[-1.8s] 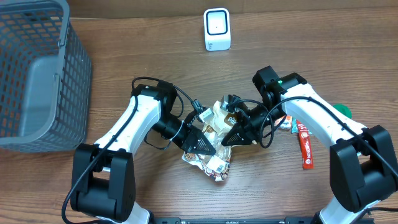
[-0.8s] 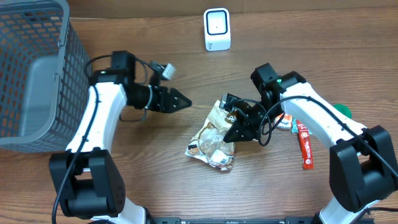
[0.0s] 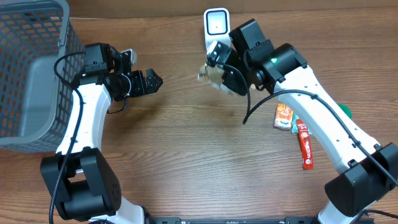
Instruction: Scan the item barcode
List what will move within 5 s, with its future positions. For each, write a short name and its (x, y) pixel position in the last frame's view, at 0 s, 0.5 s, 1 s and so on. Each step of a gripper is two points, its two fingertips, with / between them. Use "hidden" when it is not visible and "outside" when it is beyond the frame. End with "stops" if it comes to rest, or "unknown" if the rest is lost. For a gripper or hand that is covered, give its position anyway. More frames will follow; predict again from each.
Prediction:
beige and clear snack pouch: (223, 77) (210, 17) (214, 9) (216, 7) (215, 7) (214, 8) (212, 10) (208, 16) (205, 21) (207, 18) hidden
robot's right gripper: (229, 76)/(233, 69) (223, 31)/(228, 24) (218, 11)/(223, 5) (215, 8)/(220, 3) (213, 12)/(218, 8) (218, 12)/(224, 8) (215, 17)/(220, 12) (209, 25)/(213, 20) (207, 33)/(210, 28) (208, 32)/(211, 27) (219, 7)/(225, 3)

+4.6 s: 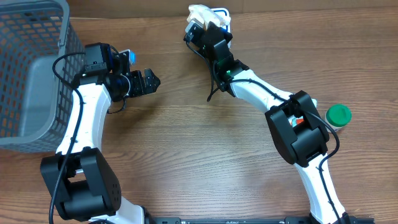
beige and clear snack pouch: (207, 17) hidden (276, 103) (278, 125) (272, 146) (262, 153) (258, 152) stops
robot's right gripper: (208, 31)/(212, 26) outside (264, 60)/(272, 56) (274, 125)/(280, 122) (274, 137)/(298, 126) (280, 116)/(312, 110) (242, 115)/(271, 116) (238, 116)/(265, 118) stops

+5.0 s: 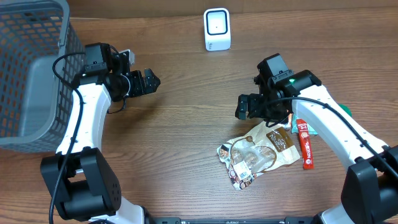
robot's right gripper: (238, 116)/(265, 118) (251, 97)/(281, 98) (298, 132)/(332, 125) (312, 143)/(344, 138) (327, 130)/(366, 117) (319, 124)/(358, 114) (296, 128)/(327, 122) (294, 130)/(324, 125) stops

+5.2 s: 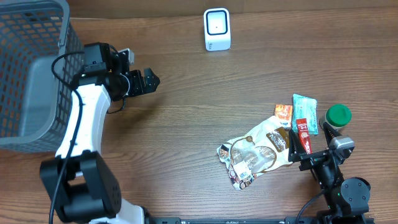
robot's left gripper: (132, 87)/(157, 81) (105, 66)/(140, 65) (113, 75)/(149, 76) (129, 113)/(162, 117) (123, 113)/(160, 121) (116, 119)/(156, 125) (122, 121)/(159, 126) (128, 129)/(161, 133) (117, 132)/(151, 130) stops

